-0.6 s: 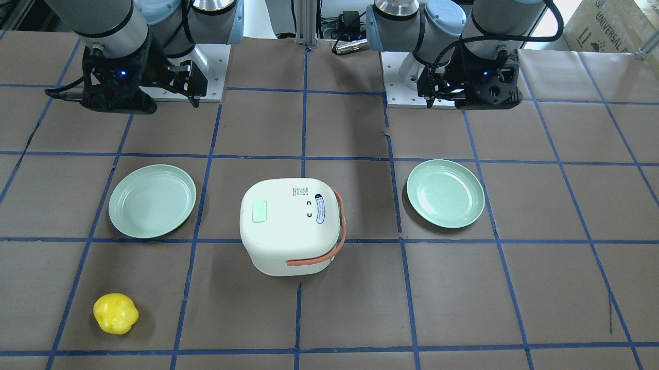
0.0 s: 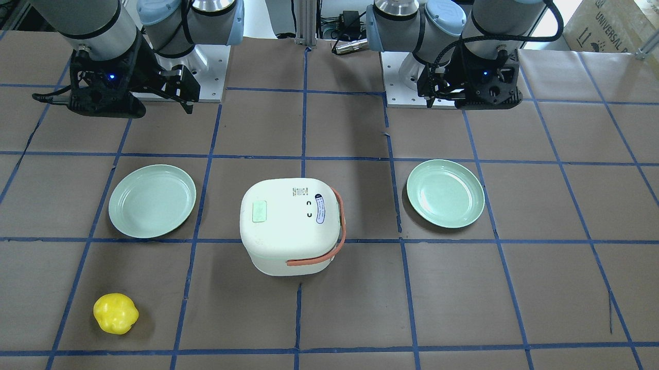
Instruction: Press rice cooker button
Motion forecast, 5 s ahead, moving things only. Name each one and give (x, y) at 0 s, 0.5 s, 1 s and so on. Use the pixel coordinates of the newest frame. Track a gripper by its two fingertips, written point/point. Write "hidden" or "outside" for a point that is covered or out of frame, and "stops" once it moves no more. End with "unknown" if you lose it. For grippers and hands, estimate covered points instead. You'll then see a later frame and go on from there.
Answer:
robot's right gripper: (189, 109)/(138, 107) (187, 117)/(136, 116) (201, 132)/(147, 131) (251, 174)/(199, 174) (254, 183)/(205, 183) (252, 186)/(226, 187) (248, 208)/(248, 208) (251, 220)/(250, 220) stops

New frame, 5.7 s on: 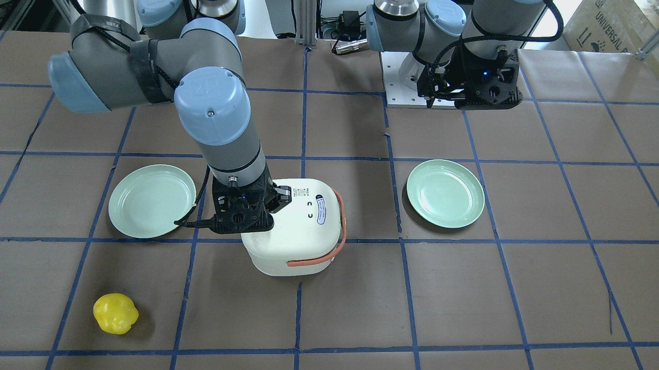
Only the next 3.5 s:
white rice cooker lid: (290, 217) (309, 204) (329, 192) stops
robot's right gripper: (263, 220)/(263, 220) (261, 216)/(255, 216) (264, 184)/(219, 186) (231, 144)/(170, 149) (216, 107)/(157, 111) (185, 103)/(131, 103) (198, 109)/(142, 111) (202, 123)/(145, 126)

